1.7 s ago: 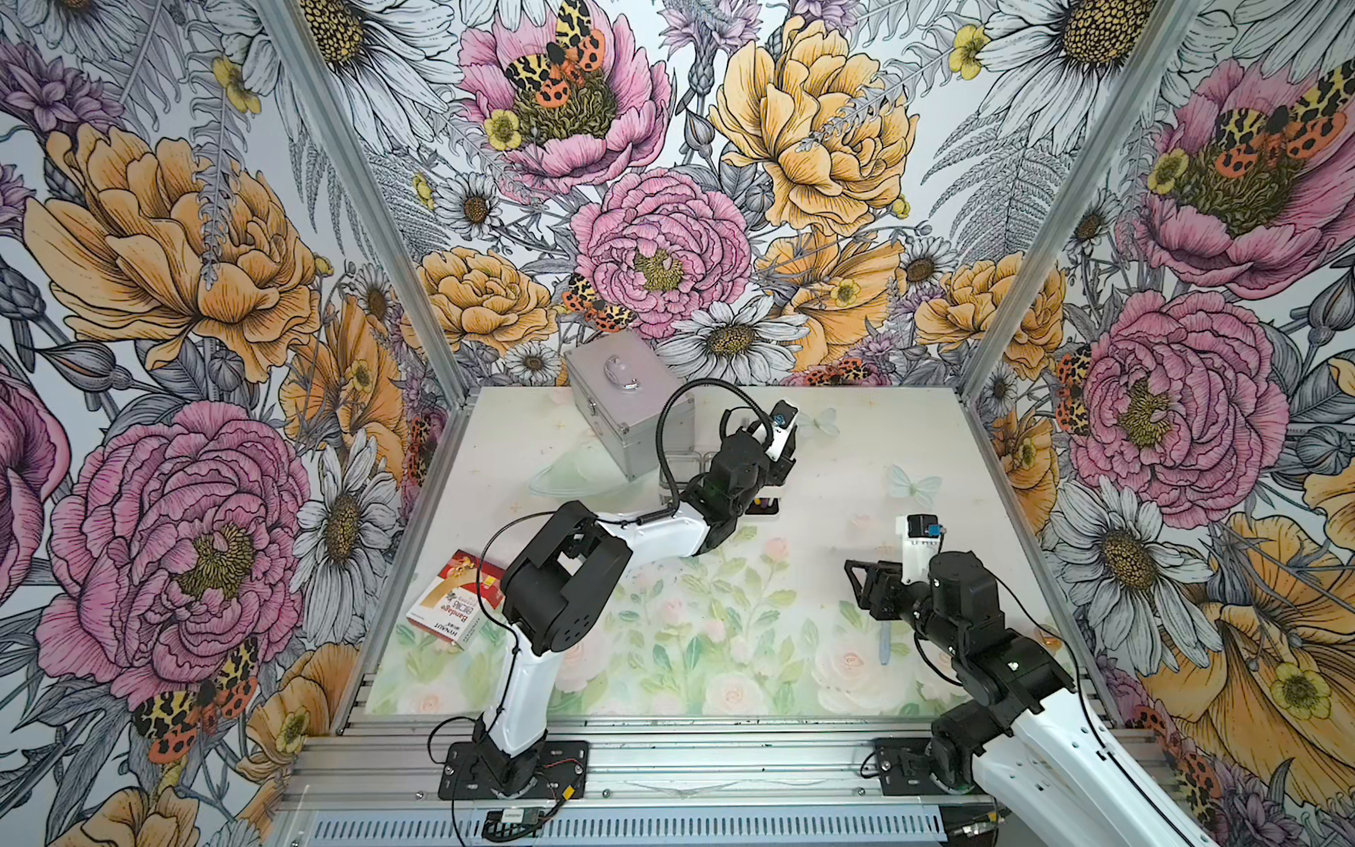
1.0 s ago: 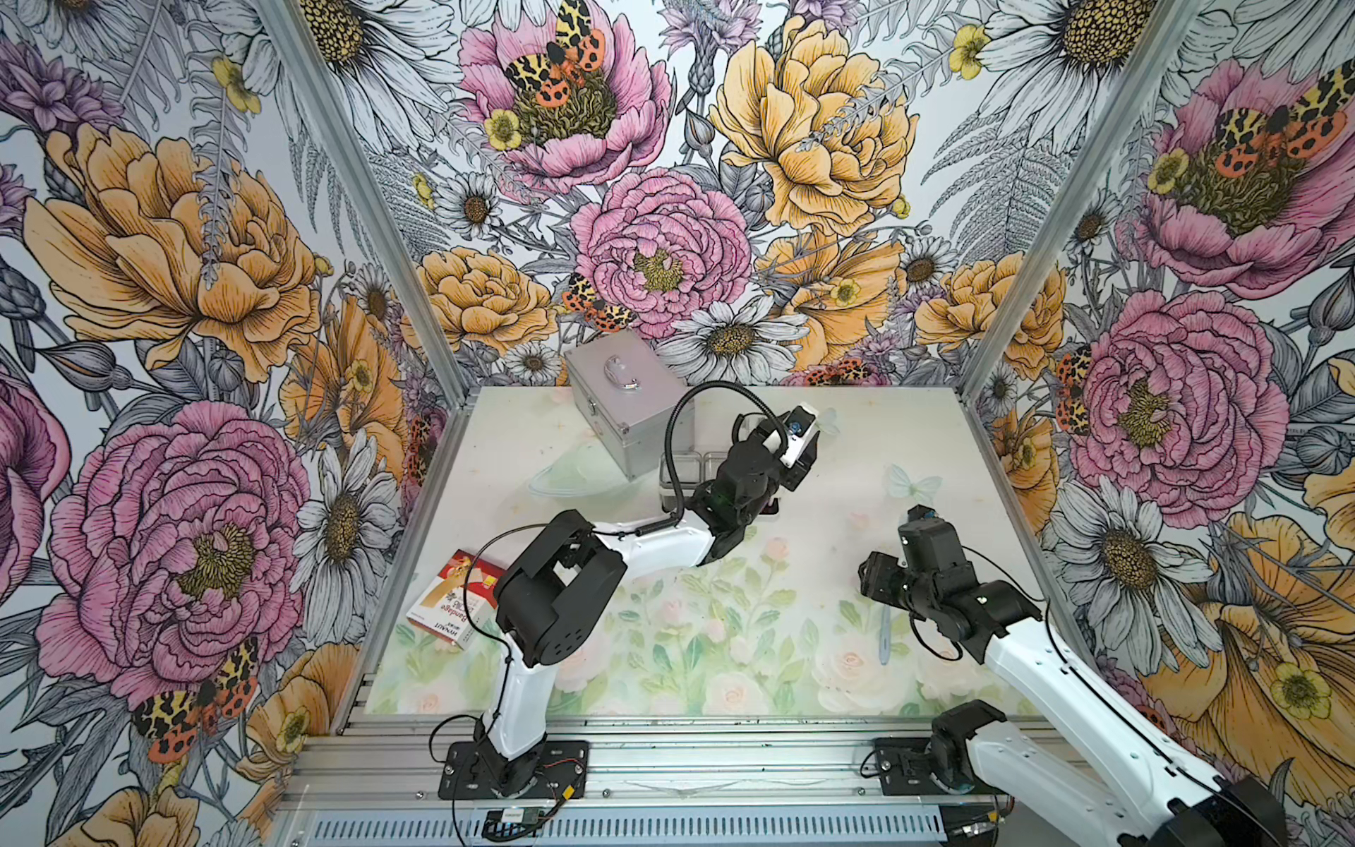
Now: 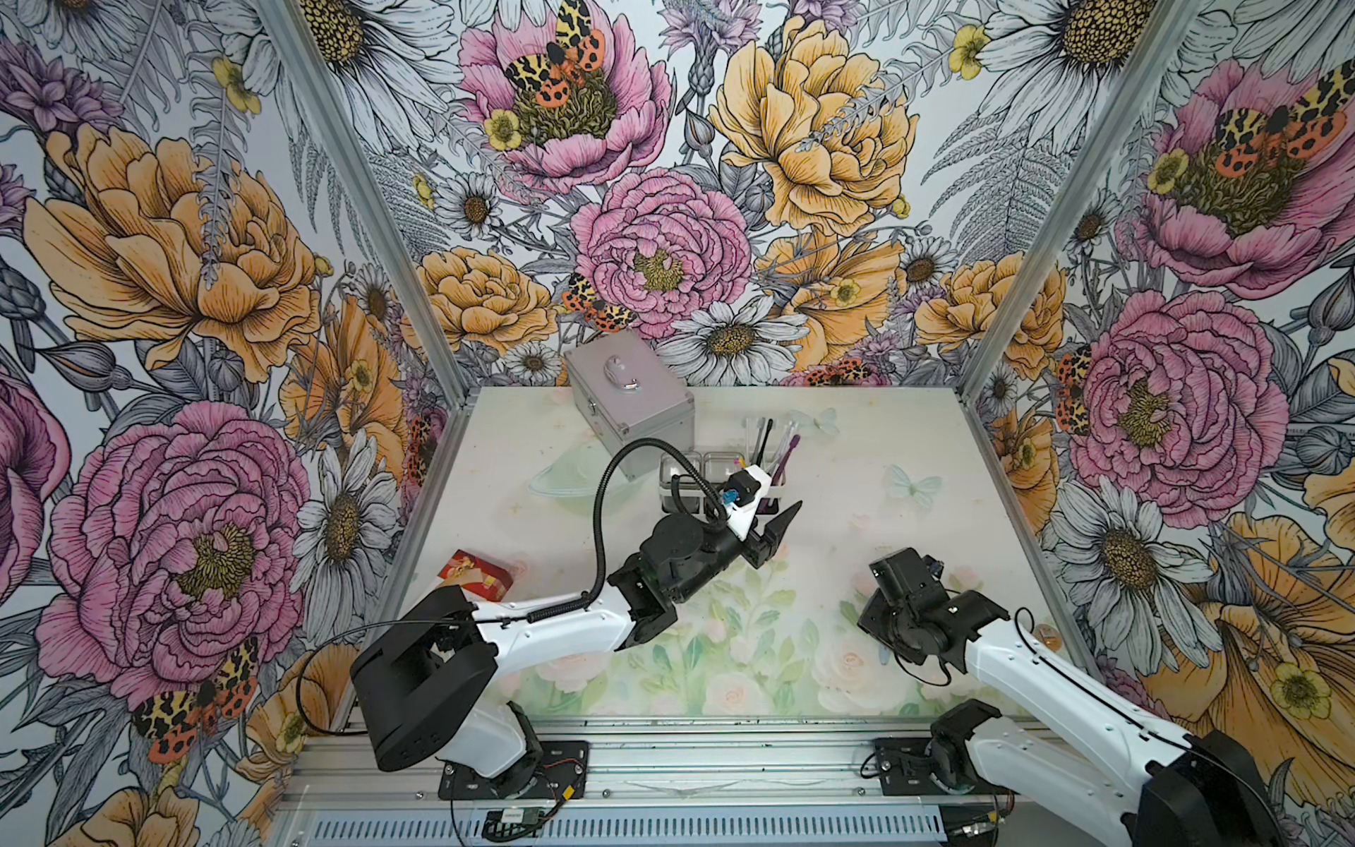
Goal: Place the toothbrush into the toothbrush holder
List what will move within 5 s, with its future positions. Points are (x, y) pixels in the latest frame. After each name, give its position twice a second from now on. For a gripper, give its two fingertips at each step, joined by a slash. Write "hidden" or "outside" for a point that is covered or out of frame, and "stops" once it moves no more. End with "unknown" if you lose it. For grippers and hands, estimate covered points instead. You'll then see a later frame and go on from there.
light blue toothbrush: (883, 620) (883, 620) (883, 620) (883, 620) (883, 620) (883, 620) (883, 615) (882, 595) (881, 563) (877, 543) (872, 531)
robot's left gripper: (772, 479)/(801, 504) (770, 486)/(798, 512) (755, 482)/(784, 507) (748, 478)/(778, 500) (755, 470)/(784, 484) (760, 473)/(787, 489) (757, 475)/(785, 491) (756, 475)/(784, 491) (759, 483)/(785, 495) (791, 489)/(816, 498) (818, 505)/(845, 516)
robot's right gripper: (865, 616)/(889, 633) (868, 622)/(890, 641) (868, 625)/(875, 631) (871, 614)/(875, 616) (878, 597)/(888, 601) (879, 616)/(891, 622) (879, 623)/(891, 629) (877, 618)/(884, 621) (872, 596)/(879, 597) (870, 578)/(877, 579) (865, 572)/(872, 572)

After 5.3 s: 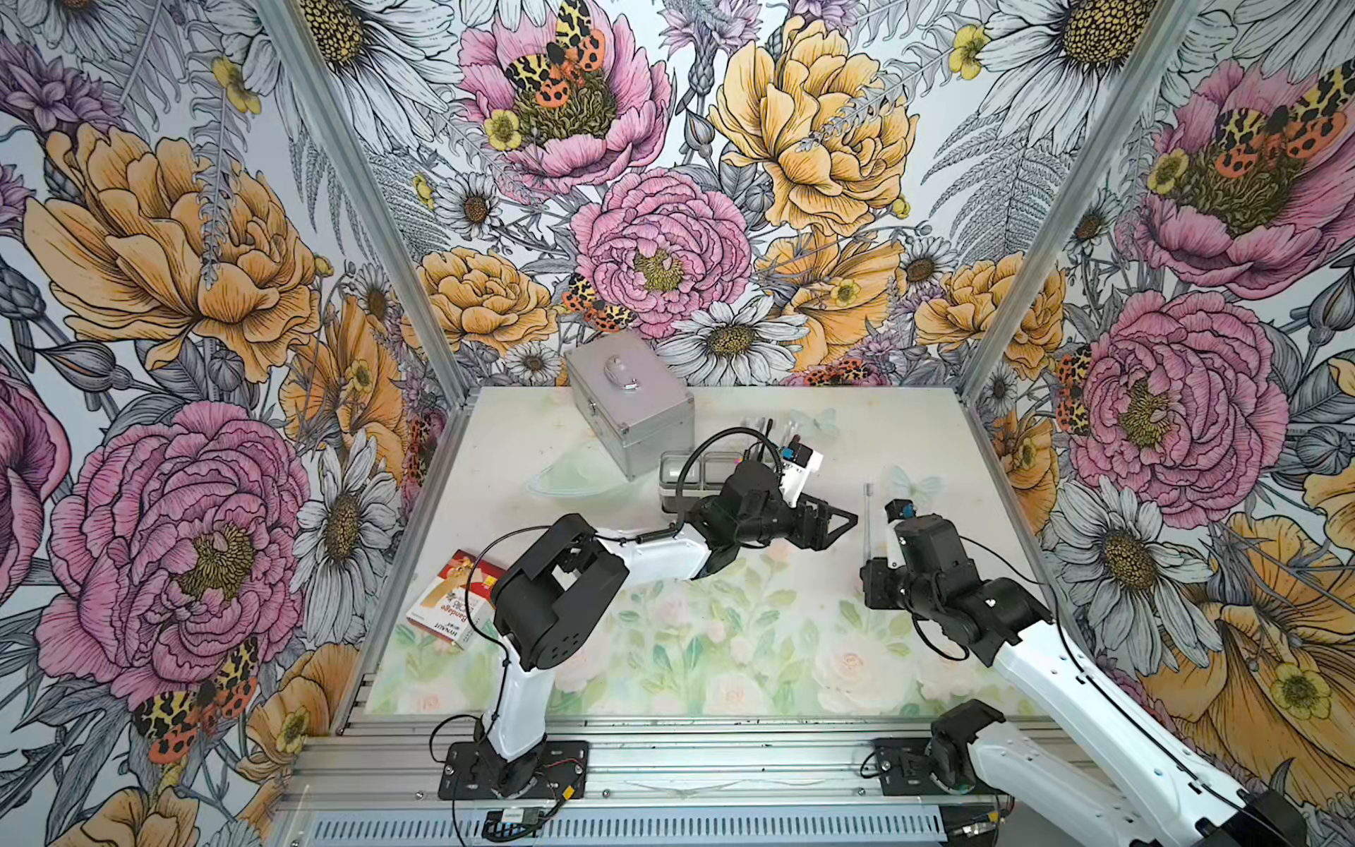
light blue toothbrush: (868, 531) (862, 531) (859, 533) (852, 533) (823, 521) (801, 476) (788, 464) (775, 464) hidden hidden hidden
robot's left gripper: (830, 508)/(857, 521) (842, 508)/(869, 521) (853, 501)/(872, 510) (874, 505)/(875, 505) (847, 487)/(848, 488) (828, 425)/(829, 426) (817, 417)/(819, 418) (808, 410)/(809, 411) (801, 418)/(802, 419) (800, 418)/(801, 419) (798, 430)/(800, 431)

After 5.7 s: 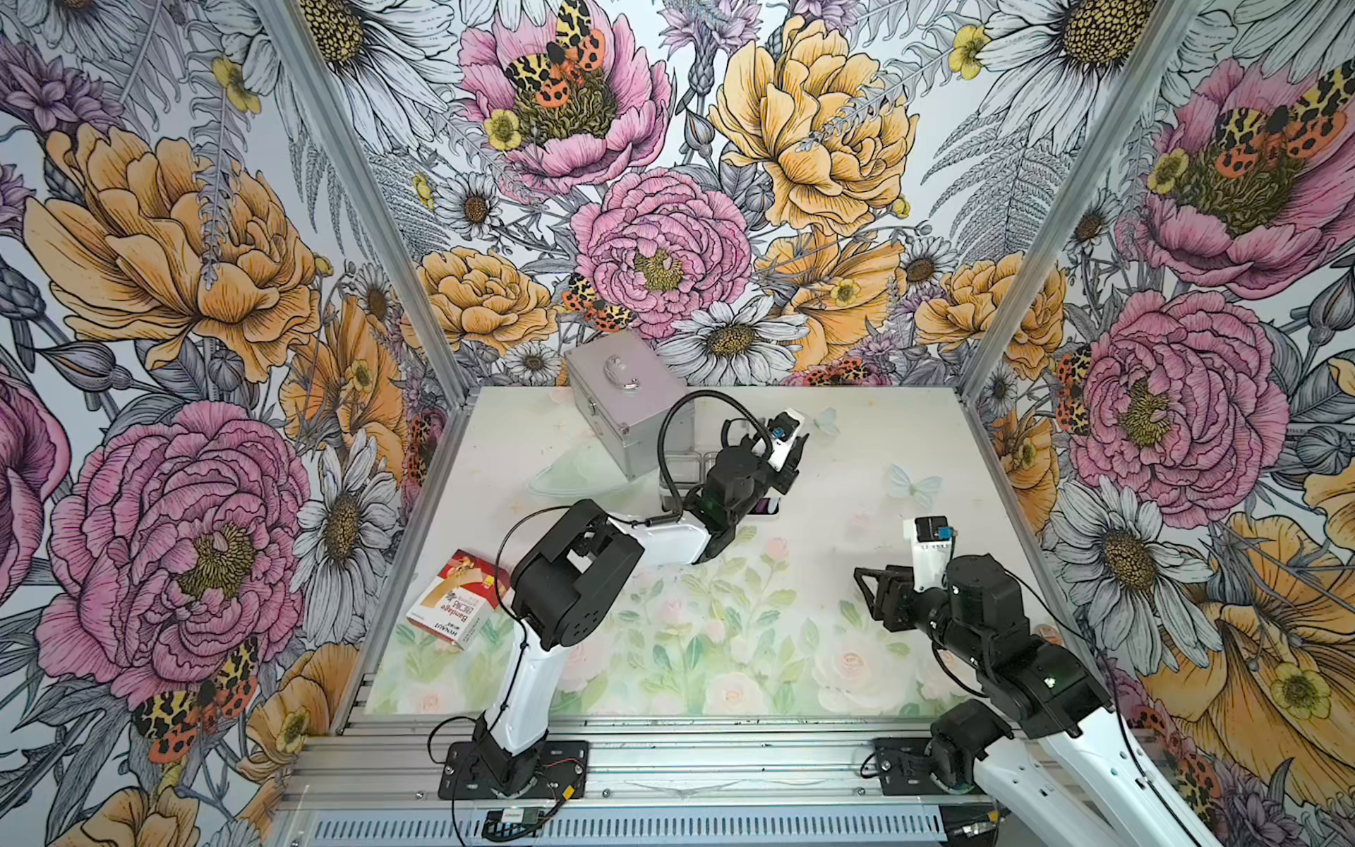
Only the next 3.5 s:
robot's left gripper: (791, 425)/(808, 436) (793, 427)/(818, 447) (806, 421)/(839, 447) (660, 465)/(699, 478) (517, 503)/(575, 499) (492, 512)/(546, 500) (500, 493)/(553, 482) (502, 494)/(555, 485)
robot's right gripper: (855, 573)/(885, 570) (855, 573)/(885, 570) (864, 556)/(908, 556) (884, 520)/(946, 531) (884, 527)/(944, 540) (903, 502)/(960, 516) (897, 489)/(952, 500) (892, 485)/(947, 495)

